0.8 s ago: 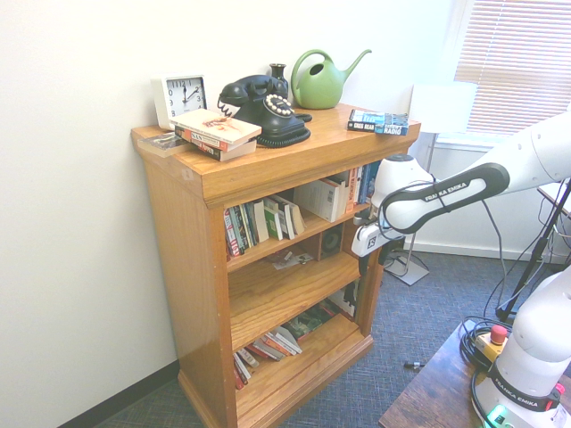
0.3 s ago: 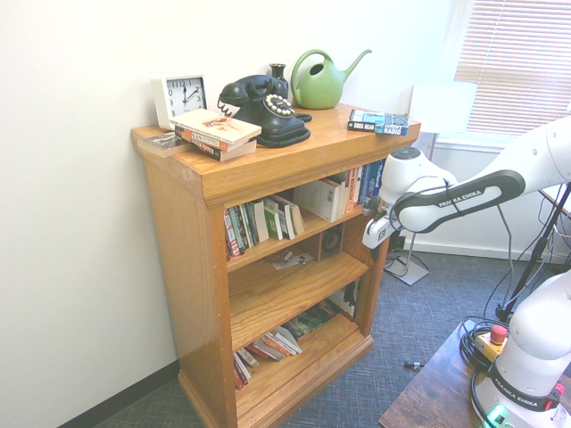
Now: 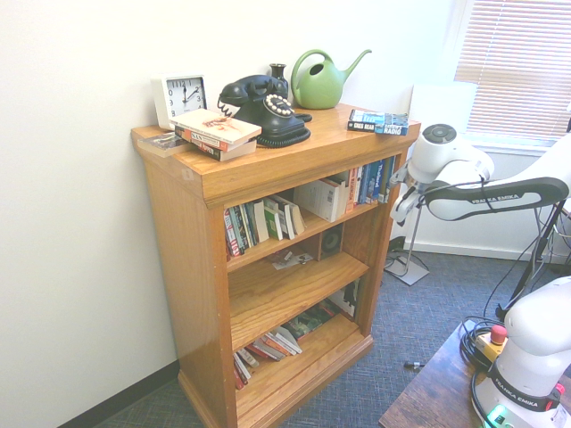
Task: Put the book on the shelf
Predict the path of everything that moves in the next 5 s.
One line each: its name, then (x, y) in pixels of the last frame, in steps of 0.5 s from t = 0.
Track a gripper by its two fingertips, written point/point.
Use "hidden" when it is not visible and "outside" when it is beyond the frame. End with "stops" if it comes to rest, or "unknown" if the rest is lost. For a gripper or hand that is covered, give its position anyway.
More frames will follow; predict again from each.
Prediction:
blue paperback book: (378, 122) (378, 122) (378, 122) (378, 122) (378, 122) (378, 122) (380, 121) (384, 117) (387, 114) (407, 116) (411, 154)
robot gripper: (396, 230)/(411, 217) (421, 182)/(432, 159) (413, 163)/(420, 138) (405, 146)/(410, 121) (400, 143)/(405, 117) (395, 139)/(399, 114) (393, 134)/(398, 111) (397, 128)/(401, 111) (401, 123)/(405, 111) (419, 125)/(424, 116) (423, 163)/(430, 156)

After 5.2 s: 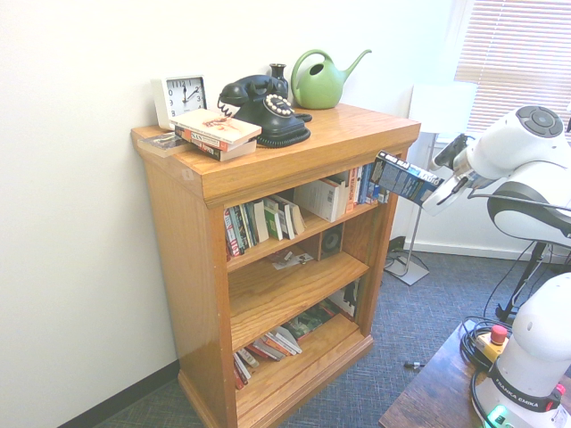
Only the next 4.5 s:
blue paperback book: (406, 178) (367, 198) (346, 208) (329, 214) (315, 208) (303, 206) (297, 205) (294, 207) stops
robot gripper: (418, 187)/(426, 180) (378, 207)/(385, 200) (355, 215)/(362, 209) (336, 220)/(344, 215) (321, 214)/(329, 209) (308, 212)/(316, 207) (299, 210)/(308, 205) (292, 211)/(307, 203) (294, 220)/(316, 208) (302, 231)/(324, 218)

